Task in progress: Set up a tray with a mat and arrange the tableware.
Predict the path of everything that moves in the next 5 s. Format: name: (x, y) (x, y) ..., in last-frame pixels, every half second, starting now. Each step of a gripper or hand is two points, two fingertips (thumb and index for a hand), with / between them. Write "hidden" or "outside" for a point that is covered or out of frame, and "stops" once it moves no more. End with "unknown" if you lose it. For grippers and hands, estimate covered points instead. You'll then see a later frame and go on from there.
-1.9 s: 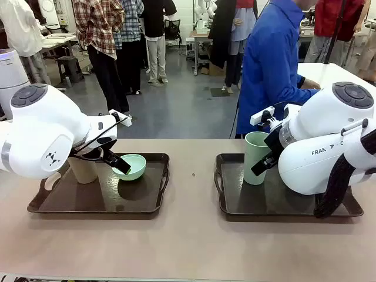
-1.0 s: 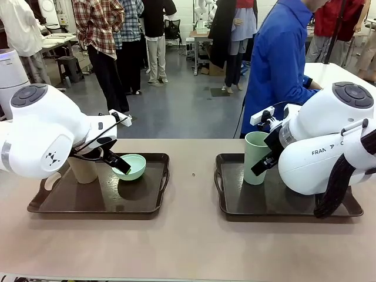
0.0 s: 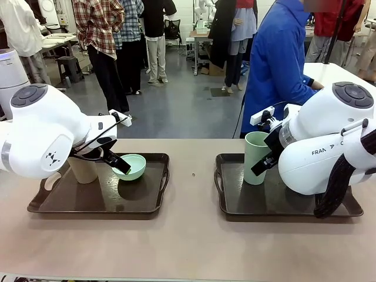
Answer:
teal cloth mat: hidden hidden hidden (289, 97) (245, 101) (199, 103) (167, 106) (142, 114) (116, 118) stops
hand on the left: outside outside outside (281, 90)/(279, 100) (234, 94)/(231, 101) (196, 90)/(192, 96) (175, 89)/(171, 95) (149, 96)/(143, 102) (113, 106)/(110, 109) (107, 107)/(103, 110) (102, 109)/(98, 112)
hand on the right: (321, 89)/(327, 90) (318, 78)/(324, 80) (312, 76)/(319, 79) (292, 85)/(298, 89) (256, 90)/(258, 95) (210, 97)/(211, 103) (176, 103)/(176, 110) (150, 111)/(152, 119) (127, 111)/(130, 118) (136, 107)/(137, 114) (136, 108)/(137, 114)
robot's left gripper: (128, 172)/(109, 160) (132, 175)/(114, 163) (95, 178)/(77, 163) (72, 149)/(61, 151) (7, 134)/(17, 146) (20, 143)/(27, 157) (48, 152)/(48, 164) (36, 160)/(32, 172) (33, 165)/(28, 176) stops
robot's right gripper: (275, 159)/(254, 173) (286, 167)/(264, 179) (316, 161)/(288, 173) (374, 120)/(362, 112) outside outside (370, 203)/(375, 192) outside outside stops

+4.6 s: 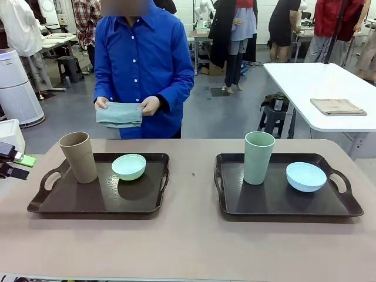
teal cloth mat: (119, 115) (114, 117) (109, 119) (107, 120) (115, 114) (119, 107) (124, 101) (133, 97) (131, 98) (128, 95) (125, 93)
hand on the left: (107, 107)/(103, 110) (101, 109)/(97, 113) (95, 111)/(90, 115) (92, 111)/(87, 115) (101, 104)/(96, 109) (109, 86)/(105, 93) (118, 77)/(117, 85) (127, 77)/(129, 82) (122, 82)/(125, 85) (114, 80)/(118, 84) (106, 79)/(111, 84)
hand on the right: (139, 106)/(140, 113) (135, 108)/(136, 115) (131, 109)/(132, 116) (129, 110)/(131, 116) (136, 106)/(140, 114) (137, 108)/(139, 121) (138, 97)/(132, 113) (137, 83)/(128, 93) (132, 84)/(132, 88) (135, 84)/(135, 89) (137, 84)/(138, 90)
robot's left gripper: (33, 165)/(28, 176) (33, 165)/(28, 176) (33, 165)/(28, 176) (33, 165)/(28, 176) (33, 165)/(28, 176) (33, 165)/(28, 176) (27, 167)/(22, 173) (6, 155)/(9, 146) (5, 147)/(13, 136) (5, 154)/(21, 141) (1, 152)/(17, 140)
robot's right gripper: outside outside outside outside outside outside outside outside/(365, 123) (298, 109)/(267, 104) (250, 111)/(218, 107) (225, 124)/(198, 114)

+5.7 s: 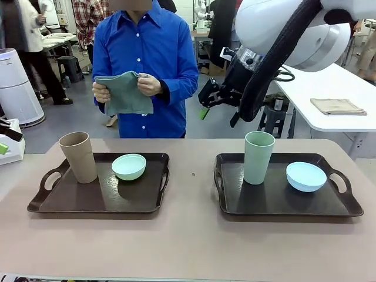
teal cloth mat: (125, 94) (130, 100) (135, 106) (132, 107) (122, 105) (114, 97) (110, 84) (120, 91) (139, 97) (135, 100) (126, 102)
hand on the left: (105, 86)/(109, 92) (115, 85)/(119, 91) (126, 85)/(128, 91) (122, 84)/(125, 90) (110, 82)/(114, 88) (101, 73)/(105, 78) (103, 55)/(104, 61) (122, 53)/(123, 59) (125, 70)/(126, 75) (124, 70)/(121, 75) (123, 68)/(119, 73)
hand on the right: (139, 74)/(137, 80) (135, 79)/(135, 84) (132, 84)/(132, 89) outside outside outside outside outside (135, 60)/(138, 62) outside (122, 72)/(120, 77)
robot's left gripper: (6, 151)/(21, 139) (15, 151)/(31, 134) (32, 152)/(43, 135) (46, 154)/(55, 138) (57, 158)/(67, 143) (64, 163)/(75, 149) (70, 161)/(82, 148) (76, 163)/(89, 150) (86, 163)/(93, 155) (83, 163)/(93, 153) (86, 160)/(90, 156)
robot's right gripper: (230, 126)/(202, 118) (202, 127)/(174, 121) (168, 145)/(141, 141) (164, 154)/(138, 152) (162, 161)/(137, 162) (160, 161)/(134, 164) (157, 159)/(133, 162) (156, 160)/(131, 164) (150, 166)/(140, 167) (144, 168)/(144, 168) (147, 166)/(145, 166)

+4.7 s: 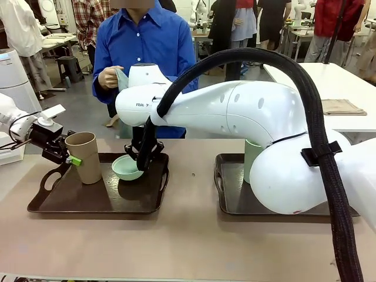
brown cup: (84, 157) (83, 157) (68, 142) (56, 129) (45, 116) (43, 113) stops
light green bowl: (129, 167) (133, 165) (122, 136) (122, 130) (123, 124) stops
teal cloth mat: (130, 102) (123, 103) (128, 101) (122, 99) (117, 97) (113, 123) (105, 148) (97, 180) (96, 195) stops
hand on the left: (123, 68)/(119, 73) (123, 69)/(119, 73) (116, 73)/(117, 77) (93, 67)/(96, 74) (70, 61)/(74, 71) (60, 100)/(62, 108) (30, 146)/(32, 154) (14, 173)/(11, 182) (35, 169)/(28, 183) (59, 156)/(52, 162) (77, 141)/(71, 143)
hand on the right: outside (122, 72)/(120, 77) outside outside (165, 70)/(163, 76) (162, 106)/(164, 112) (157, 150)/(152, 159) (153, 170)/(150, 180) (162, 168)/(172, 176) (164, 155)/(171, 160) (166, 141)/(169, 144)
robot's left gripper: (84, 162)/(92, 154) (80, 164)/(91, 151) (67, 148)/(77, 137) (40, 118)/(52, 105) stops
robot's right gripper: (147, 168)/(142, 168) (150, 165)/(148, 165) (141, 137)/(138, 137) (142, 122)/(139, 122) stops

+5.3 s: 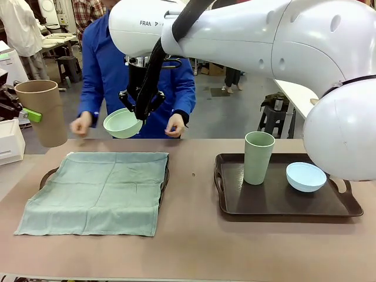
brown cup: (43, 113) (46, 119) (55, 136) (62, 145) (68, 150) (76, 155) (80, 160) stops
light green bowl: (123, 123) (125, 129) (123, 147) (127, 158) (133, 162) (135, 165) stops
hand on the left: (83, 131)/(77, 135) (123, 114)/(118, 118) (133, 127)/(129, 133) (128, 132)/(125, 138) (127, 135)/(124, 139) (137, 130)/(134, 135) (154, 122)/(152, 127) (191, 112)/(188, 118) (227, 109)/(224, 114) (262, 109)/(259, 114) (291, 106)/(288, 112)
hand on the right: (167, 130)/(166, 133) (171, 124)/(174, 127) (193, 137)/(196, 142) (193, 137)/(197, 142) (192, 138)/(196, 143) (196, 137)/(200, 142) (200, 133)/(203, 137) (213, 126)/(216, 131) outside outside outside
robot's left gripper: (41, 119)/(53, 106) (42, 124)/(56, 111) (50, 144)/(67, 129) (56, 154)/(72, 138) (63, 157)/(78, 142) (74, 164)/(87, 150) (76, 167)/(89, 153) (72, 167)/(83, 152) (59, 170)/(67, 157) (35, 153)/(36, 143) (29, 137)/(21, 126)
robot's right gripper: (143, 123)/(140, 123) (144, 128)/(141, 128) (142, 147)/(140, 147) (145, 158)/(143, 158) (150, 161)/(148, 162) (151, 164)/(148, 165) (161, 163)/(142, 166) (162, 155)/(145, 158) (169, 138)/(145, 142) (189, 132)/(164, 136) (208, 117)/(181, 122)

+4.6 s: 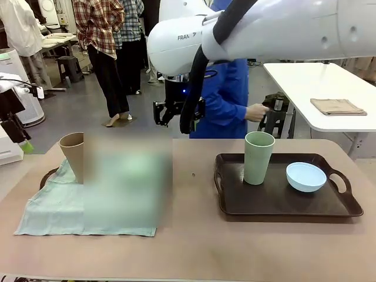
beige cloth mat: (338, 107) (338, 107) (338, 107) (338, 107) (338, 106) (336, 104) (335, 102) (329, 95) (330, 93) (321, 97) (309, 101)
hand on the left: (269, 109)/(266, 115) (296, 106)/(293, 112) (325, 106)/(327, 112) (337, 105)/(339, 112) (346, 105)/(349, 112) (349, 105)/(352, 112) (351, 105)/(354, 112) (349, 103)/(348, 110) (339, 90)/(339, 99) (324, 91)/(323, 99) (308, 94)/(306, 102)
hand on the right: outside outside (306, 90)/(311, 88) (313, 90)/(319, 89) (318, 90)/(325, 90) (321, 88)/(328, 88) (323, 86)/(332, 87) (315, 86)/(323, 83) (314, 84)/(323, 80) (310, 88)/(319, 86) (304, 93)/(312, 94)
robot's left gripper: (29, 151)/(28, 141) (33, 132)/(24, 121) (51, 95)/(32, 88) (53, 96)/(34, 89) (53, 96)/(34, 89) (53, 96)/(33, 90) (48, 101)/(29, 103) (48, 85)/(35, 101) (45, 80)/(36, 104) (24, 84)/(19, 112) outside
robot's right gripper: (193, 130)/(167, 134) (213, 115)/(185, 120) (229, 119)/(198, 122) (227, 119)/(196, 122) (227, 119)/(196, 122) (228, 118)/(197, 120) (270, 112)/(236, 107) (332, 124)/(303, 104) (375, 116)/(360, 85) outside outside

